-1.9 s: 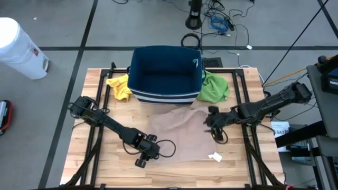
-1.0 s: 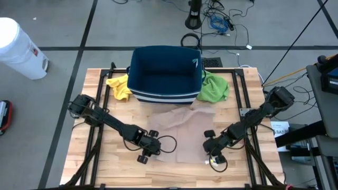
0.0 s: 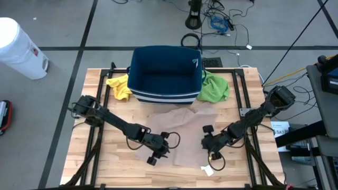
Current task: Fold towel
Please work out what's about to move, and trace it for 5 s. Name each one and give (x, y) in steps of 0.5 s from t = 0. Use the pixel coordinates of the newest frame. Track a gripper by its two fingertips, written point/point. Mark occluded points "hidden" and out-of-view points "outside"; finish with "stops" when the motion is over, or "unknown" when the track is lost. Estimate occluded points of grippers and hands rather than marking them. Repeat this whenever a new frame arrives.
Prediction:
robot's left gripper: (170, 153)/(168, 157) (170, 152)/(168, 157) (165, 151)/(163, 155) (167, 150)/(165, 154) (171, 151)/(169, 155) (175, 151)/(172, 156) (178, 155)/(176, 159) (183, 161)/(180, 165) stops
robot's right gripper: (202, 148)/(202, 144) (204, 145)/(204, 142) (201, 157)/(199, 153) (200, 166)/(198, 162) (205, 146)/(205, 142) (201, 149)/(200, 145) (200, 146)/(200, 142) (198, 156)/(197, 152) (199, 166)/(197, 162) (197, 168)/(195, 163) (195, 166)/(195, 165)

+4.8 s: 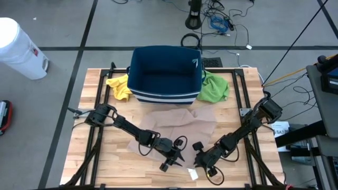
pink towel: (174, 134) (173, 134) (173, 135) (173, 134) (173, 134) (173, 134) (172, 135) (170, 137) (168, 140) (166, 141) (165, 143)
robot's left gripper: (185, 162)/(182, 167) (185, 164)/(183, 169) (186, 160)/(183, 166) (188, 159)/(186, 167) (187, 157)/(186, 162) (187, 158)/(187, 158) (181, 166)/(181, 166) (171, 168)/(171, 168) (167, 172)/(167, 172) (165, 175)/(165, 175) (164, 178)/(164, 178)
robot's right gripper: (196, 166)/(195, 164) (190, 163)/(190, 163) (189, 165)/(189, 165) (187, 158)/(187, 158) (185, 155)/(185, 155) (188, 157)/(188, 156) (203, 150)/(201, 143) (212, 151)/(211, 145) (209, 153)/(207, 148) (207, 154)/(205, 148) (205, 155)/(203, 150)

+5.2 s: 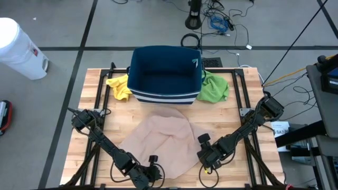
pink towel: (165, 143) (164, 144) (162, 146) (160, 145) (158, 142) (156, 140) stops
robot's left gripper: (163, 178)/(163, 178) (164, 180)/(164, 180) (159, 182)/(159, 182) (156, 179)/(156, 179) (153, 167)/(153, 167) (150, 156)/(150, 156) (143, 151)/(143, 151) (139, 145)/(141, 151) (143, 146)/(145, 154) (157, 147)/(158, 155) (162, 144)/(163, 152)
robot's right gripper: (205, 155)/(203, 150) (201, 153)/(201, 153) (201, 153)/(201, 153) (201, 148)/(201, 148) (193, 135)/(193, 135) (184, 118)/(184, 118) (191, 112)/(188, 105) (194, 126)/(192, 120) (192, 133)/(191, 127) (193, 136)/(192, 130) (191, 137)/(190, 131)

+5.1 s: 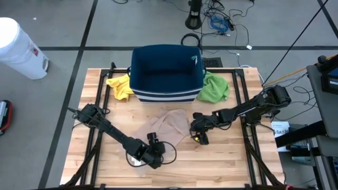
robot's left gripper: (163, 144)/(164, 152) (163, 145)/(164, 152) (162, 145)/(163, 153) (162, 146)/(163, 153) (161, 149)/(161, 155) (161, 150)/(161, 156) (160, 152)/(160, 158) (160, 151)/(160, 157) (159, 148)/(159, 154) (158, 153)/(158, 158) (158, 160)/(157, 165)
robot's right gripper: (191, 137)/(190, 130) (189, 136)/(188, 132) (188, 136)/(187, 133) (186, 132)/(186, 131) (191, 125)/(191, 125) (198, 120)/(198, 120) (200, 119)/(200, 119) (202, 130)/(201, 124) (199, 138)/(197, 134) (193, 136)/(191, 132) (195, 136)/(194, 132)

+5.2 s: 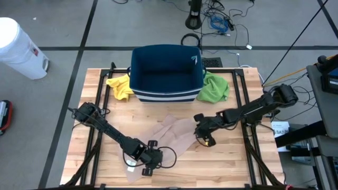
pink towel: (156, 147) (156, 147) (157, 147) (160, 146) (163, 144) (165, 144) (167, 144) (168, 143) (172, 140) (177, 136) (178, 135)
robot's left gripper: (158, 160)/(157, 165) (161, 152)/(161, 157) (164, 143)/(164, 148) (168, 134)/(167, 139) (168, 134)/(167, 139) (157, 144)/(157, 149) (156, 143)/(156, 147) (163, 140)/(163, 145) (167, 134)/(166, 139) (168, 127)/(167, 131) (167, 125)/(167, 130)
robot's right gripper: (195, 138)/(194, 134) (187, 134)/(186, 130) (188, 135)/(186, 131) (196, 134)/(195, 131) (198, 137)/(198, 134) (202, 135)/(201, 132) (189, 139)/(187, 136) (184, 142)/(182, 139) (187, 141)/(186, 138) (192, 143)/(191, 140) (193, 142)/(192, 139)

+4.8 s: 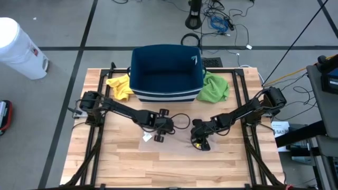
robot's left gripper: (169, 125)/(168, 129) (161, 136)/(161, 141) (155, 134)/(156, 139) (155, 131)/(156, 136) (155, 131)/(156, 136) (154, 129)/(154, 131) (149, 122)/(149, 122) (149, 115)/(149, 117) (148, 117)/(149, 119) (153, 119)/(153, 121) (153, 127)/(153, 129)
robot's right gripper: (193, 143)/(192, 139) (193, 142)/(192, 139) (193, 142)/(192, 139) (192, 142)/(192, 139) (192, 142)/(192, 139) (192, 142)/(191, 139) (192, 142)/(191, 139) (192, 142)/(192, 139) (195, 136)/(194, 133) (203, 136)/(202, 132) (208, 134)/(207, 131)

